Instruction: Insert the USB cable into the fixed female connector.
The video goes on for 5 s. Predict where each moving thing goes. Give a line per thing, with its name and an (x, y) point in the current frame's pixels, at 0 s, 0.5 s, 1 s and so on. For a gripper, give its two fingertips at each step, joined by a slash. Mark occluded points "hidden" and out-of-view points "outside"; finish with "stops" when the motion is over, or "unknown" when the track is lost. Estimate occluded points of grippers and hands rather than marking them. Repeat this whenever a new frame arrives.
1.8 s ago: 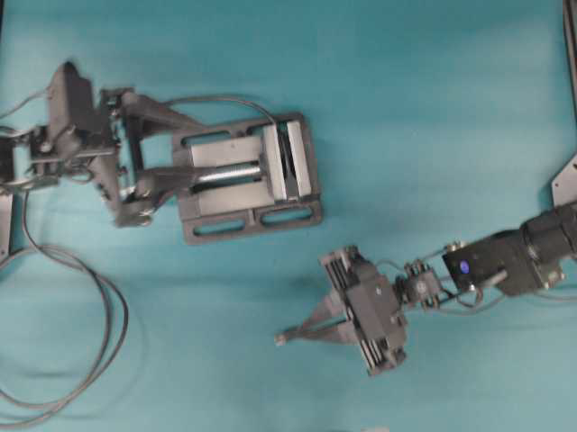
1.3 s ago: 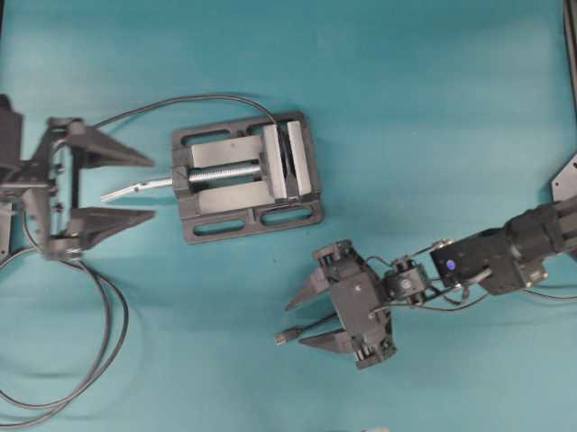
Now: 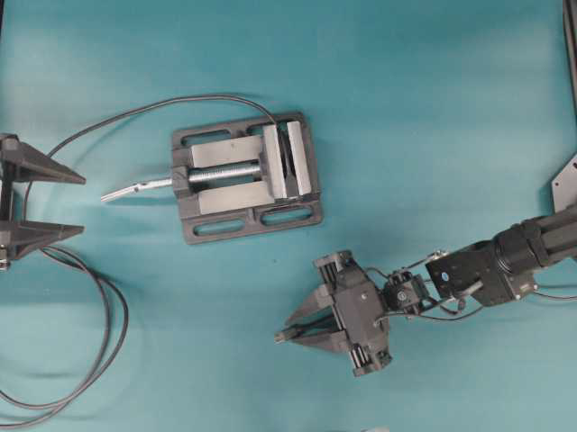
black USB cable plug: (288, 336) (286, 336) (282, 339) (276, 334) (274, 292) (280, 257) (289, 241) (294, 230) (297, 222) (298, 215) (298, 212)
robot's right gripper: (306, 351)/(296, 328) (308, 352)/(301, 336) (304, 357)/(297, 343) (284, 350)/(280, 334) (276, 295)/(278, 279) (285, 261)/(294, 248) (288, 245)/(300, 235) (299, 239)/(314, 232) (300, 233)/(316, 227) (297, 221)/(312, 216) (293, 216)/(309, 211)

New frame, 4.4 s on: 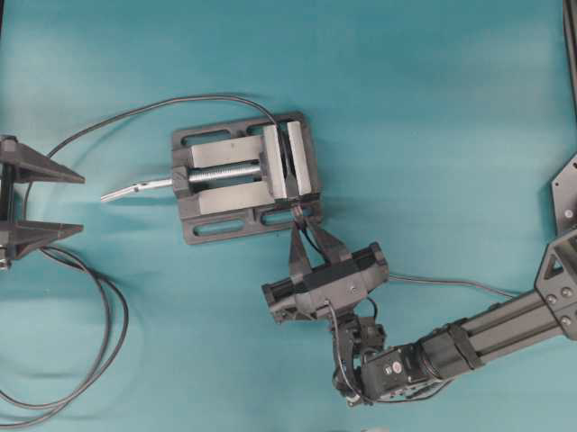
black USB cable plug: (298, 216) (298, 213) (297, 209) (297, 208) (297, 209) (296, 208) (296, 208) (295, 204) stops
robot's right gripper: (297, 223)/(313, 218) (294, 217)/(309, 212) (294, 214)/(310, 210) (296, 211)/(312, 207) (289, 209)/(305, 205) (287, 207)/(303, 203) (287, 206)/(303, 202) (287, 202)/(303, 198) (285, 193)/(301, 189) stops

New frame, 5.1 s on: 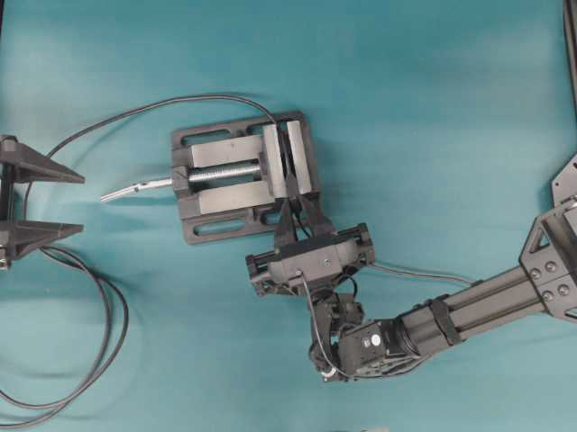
robot's right gripper: (282, 190)/(298, 186) (279, 194)/(295, 189) (277, 195)/(293, 191) (278, 199)/(307, 191) (284, 223)/(314, 213) (292, 230)/(321, 219) (325, 216)/(354, 201) (351, 228)/(371, 204) (420, 181)/(432, 155) (426, 119)/(434, 98) (464, 139)/(469, 117)

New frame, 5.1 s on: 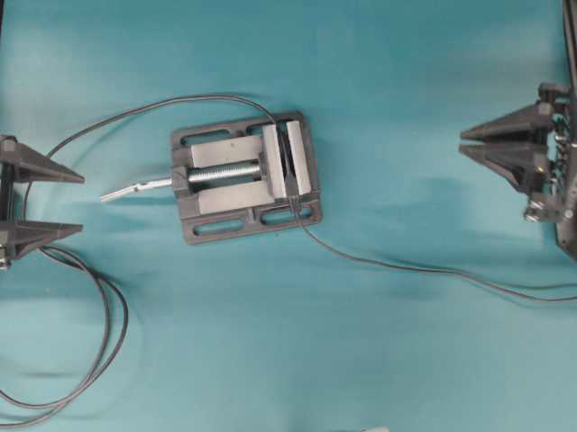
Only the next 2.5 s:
robot's right gripper: (467, 153)/(470, 131) (473, 166)/(474, 141) (478, 162)/(480, 135) (482, 174)/(484, 146) (480, 192)/(480, 161) (481, 205)/(480, 176)

